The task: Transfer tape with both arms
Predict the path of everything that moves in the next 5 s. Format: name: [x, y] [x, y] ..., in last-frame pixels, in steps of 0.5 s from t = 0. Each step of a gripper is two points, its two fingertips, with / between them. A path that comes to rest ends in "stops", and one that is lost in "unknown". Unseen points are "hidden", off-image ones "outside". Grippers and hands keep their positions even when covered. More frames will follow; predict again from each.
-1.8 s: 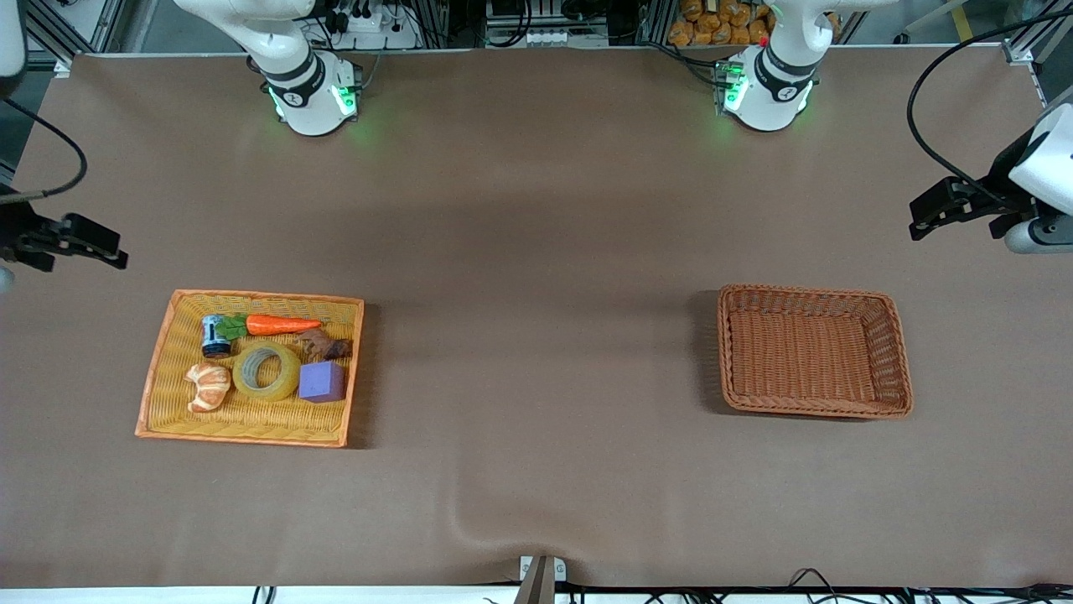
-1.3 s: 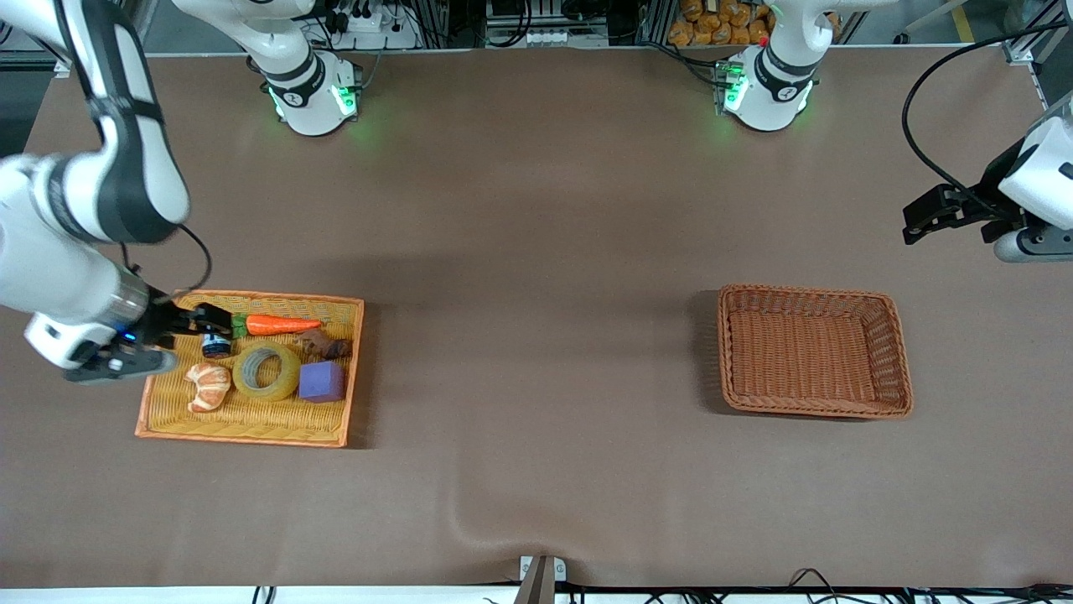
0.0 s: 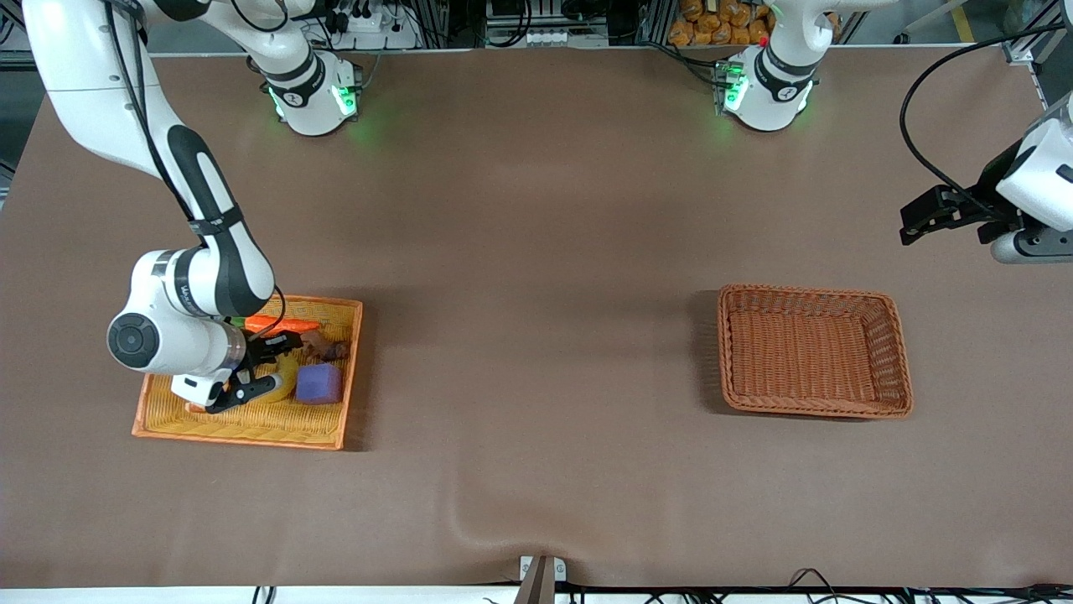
yellow tape roll: [268, 372] [268, 372] [267, 371] [283, 362] [315, 345] [481, 318] [520, 314] stops
robot's left gripper: [906, 240]/[977, 238] [900, 241]/[969, 239] [899, 242]/[968, 240] [899, 242]/[968, 241] [899, 243]/[968, 241] [899, 243]/[968, 241] [899, 243]/[968, 241] [882, 253]/[948, 252] [767, 278]/[828, 283] [627, 309]/[679, 316] [542, 316]/[589, 319]
robot's right gripper: [271, 358]/[286, 352] [258, 358]/[293, 344] [275, 356]/[294, 348] [275, 361]/[285, 356] [309, 332]/[321, 328] [505, 300]/[516, 297] [543, 304]/[553, 302] [523, 317]/[555, 311] [361, 315]/[417, 318] [172, 309]/[235, 314] [76, 242]/[148, 241]

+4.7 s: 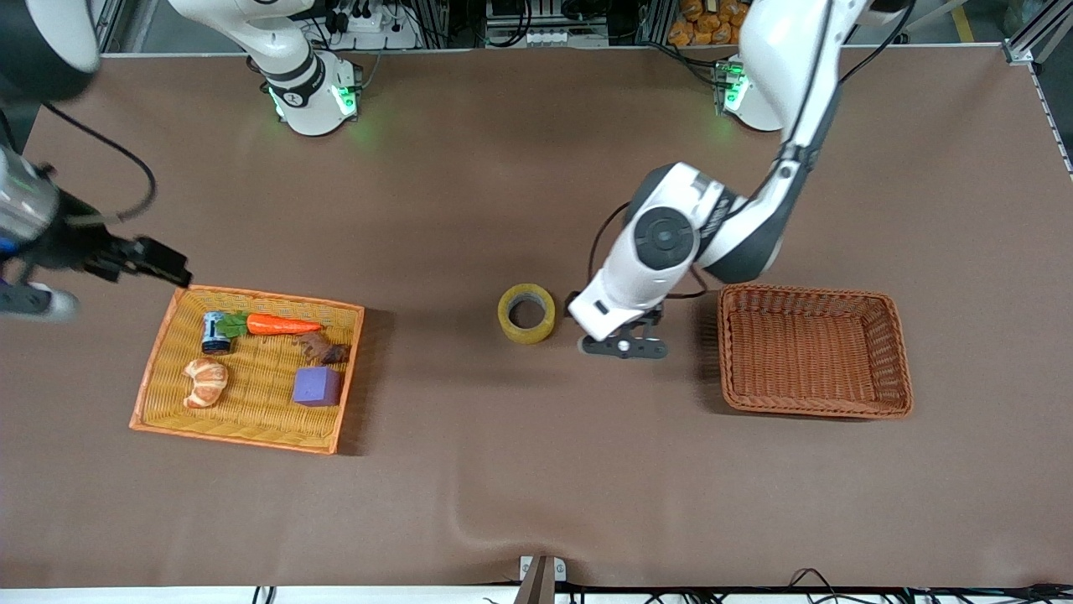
yellow tape roll: [526, 314] [526, 314] [526, 314] [527, 318] [586, 329] [696, 342] [780, 343] [790, 352] stops
robot's left gripper: [577, 320]/[627, 323] [533, 309]/[579, 313] [523, 310]/[565, 315] [538, 317]/[551, 319] [580, 334]/[591, 335] [724, 341]/[737, 340] [803, 344]/[815, 344] [812, 352]/[830, 354] [865, 332]/[926, 339] [903, 286]/[975, 295] [905, 250]/[978, 259]
robot's right gripper: [117, 272]/[184, 278] [60, 237]/[132, 234] [41, 244]/[111, 241] [47, 214]/[115, 212] [54, 209]/[122, 205] [56, 212]/[124, 209] stops

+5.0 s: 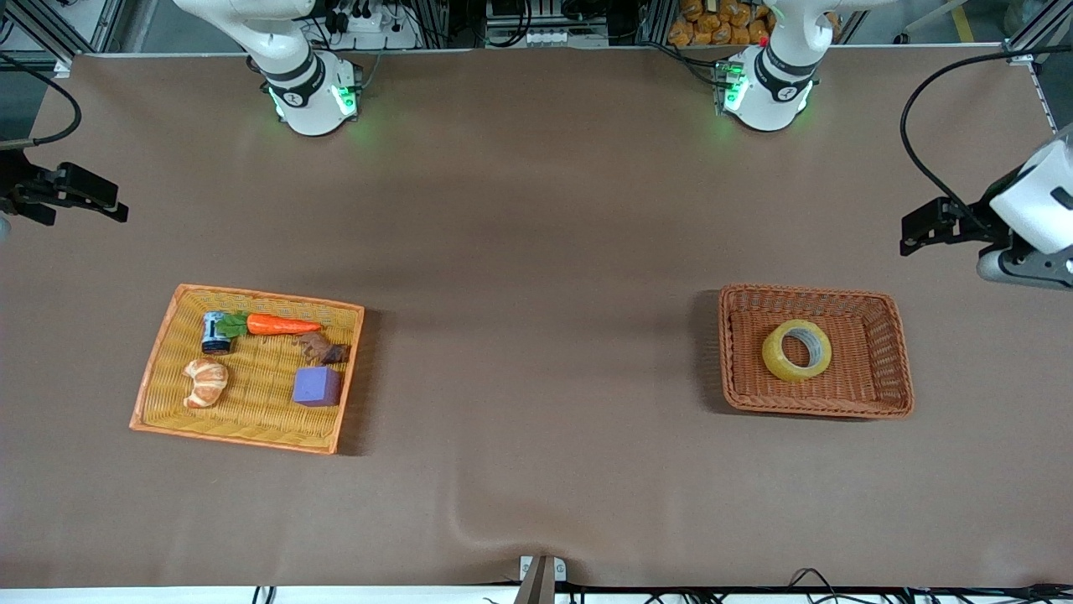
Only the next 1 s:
robot's left gripper: [905, 250]/[978, 258] [897, 217]/[971, 223] [915, 204]/[989, 208]

